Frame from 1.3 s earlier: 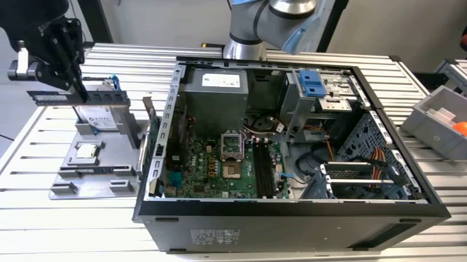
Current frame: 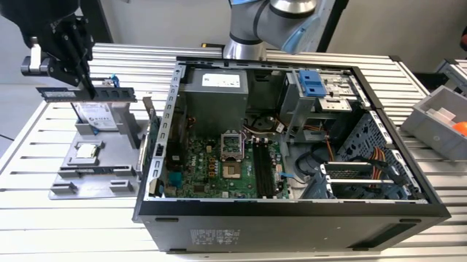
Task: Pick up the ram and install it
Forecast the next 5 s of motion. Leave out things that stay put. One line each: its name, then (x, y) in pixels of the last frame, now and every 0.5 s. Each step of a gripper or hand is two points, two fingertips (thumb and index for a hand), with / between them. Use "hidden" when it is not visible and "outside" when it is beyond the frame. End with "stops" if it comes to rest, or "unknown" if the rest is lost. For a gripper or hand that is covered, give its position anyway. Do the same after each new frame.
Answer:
blue RAM stick: (86, 95) (90, 93) (93, 91) (96, 90) (100, 90) (104, 90) (107, 90) (112, 90) (117, 89) (123, 89) (129, 89)
gripper: (87, 95)/(87, 95) (90, 94)/(90, 94) (93, 92)/(93, 92) (97, 91)/(97, 91) (101, 90)/(101, 90) (104, 90)/(104, 90) (108, 90)/(108, 90) (113, 90)/(113, 90) (118, 90)/(118, 90) (124, 90)/(124, 90) (128, 90)/(128, 90)

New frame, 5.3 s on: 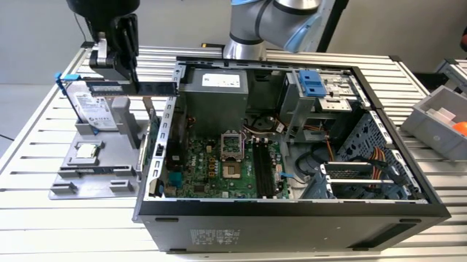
blue RAM stick: (132, 89) (138, 89) (144, 89) (150, 89) (157, 89) (163, 89) (169, 89) (176, 89) (182, 90) (190, 90) (197, 90)
gripper: (132, 90)/(132, 90) (138, 90)/(138, 90) (145, 90)/(145, 90) (151, 90)/(151, 90) (157, 90)/(157, 90) (162, 90)/(162, 90) (167, 90)/(167, 90) (174, 90)/(174, 90) (181, 91)/(181, 91) (190, 91)/(190, 91) (198, 91)/(198, 91)

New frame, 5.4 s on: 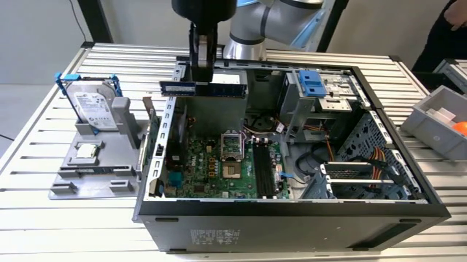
blue RAM stick: (203, 90) (205, 90) (207, 90) (210, 90) (213, 90) (215, 90) (217, 90) (221, 90) (226, 90) (231, 90) (237, 90)
hand on the left: (452, 29)/(447, 19) (448, 22)/(448, 15) (444, 15)/(449, 12) (440, 7)/(449, 8) (428, 7)/(422, 3) (438, 10)/(431, 2) (421, 11)/(426, 5) (399, 12)/(404, 7) (396, 7)/(400, 4) (397, 4)/(401, 2) outside
hand on the right: outside outside outside outside outside outside outside outside outside (452, 46)/(447, 57) (442, 45)/(437, 56)
gripper: (202, 91)/(202, 91) (204, 91)/(204, 91) (206, 91)/(206, 91) (208, 91)/(208, 91) (212, 92)/(212, 92) (215, 92)/(215, 92) (216, 92)/(216, 92) (220, 91)/(220, 91) (225, 91)/(225, 91) (230, 91)/(230, 91) (235, 91)/(235, 91)

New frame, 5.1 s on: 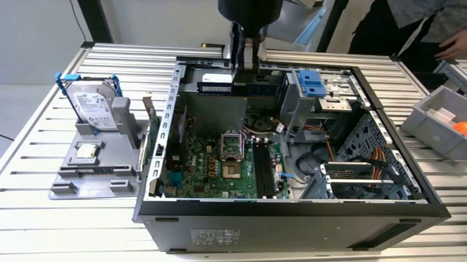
blue RAM stick: (238, 90) (245, 91) (252, 92) (257, 94) (260, 95) (261, 96) (262, 96) stops
hand on the right: (440, 45)/(435, 56) (400, 40)/(395, 52) (360, 36)/(355, 49) (336, 37)/(330, 50) (321, 39)/(315, 51) outside outside outside outside (223, 42)/(228, 45) (183, 30)/(191, 40)
gripper: (236, 91)/(236, 91) (242, 92)/(242, 92) (248, 93)/(248, 93) (254, 96)/(254, 96) (259, 97)/(259, 97) (261, 97)/(261, 97) stops

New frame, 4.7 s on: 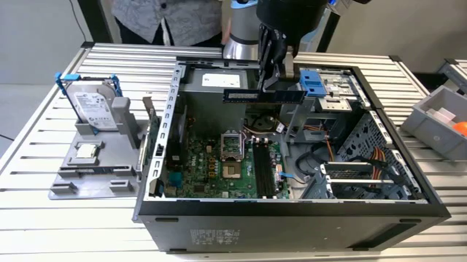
hand on the left: outside (71, 33)/(66, 31) (56, 43)/(52, 49) outside outside outside outside outside outside outside outside
hand on the right: (223, 41)/(227, 45) (157, 22)/(168, 36) (98, 24)/(107, 31) outside outside outside outside outside outside outside outside

